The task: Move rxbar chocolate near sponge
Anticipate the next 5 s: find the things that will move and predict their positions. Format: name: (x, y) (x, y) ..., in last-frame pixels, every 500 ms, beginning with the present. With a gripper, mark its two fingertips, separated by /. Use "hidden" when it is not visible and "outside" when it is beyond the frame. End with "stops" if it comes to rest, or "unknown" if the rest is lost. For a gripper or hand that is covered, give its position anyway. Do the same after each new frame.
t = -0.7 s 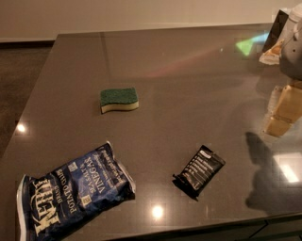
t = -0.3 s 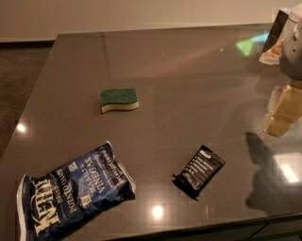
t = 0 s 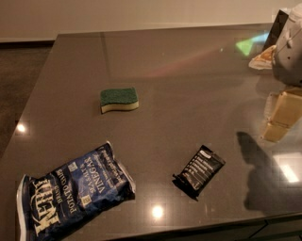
black rxbar chocolate: (200, 171) (200, 171) (200, 171) (200, 171) (200, 171) (200, 171) (200, 171) (198, 167) (196, 157) (195, 150) (195, 150)
robot gripper: (250, 65)/(263, 143) (219, 85)/(250, 162) (197, 104)/(242, 178) (182, 120)/(239, 191) (176, 130)/(237, 199) (174, 143)/(227, 201) (179, 163)/(204, 194) (182, 165)/(201, 187) (185, 155)/(196, 167) (184, 141)/(188, 144) (171, 121)/(174, 124)

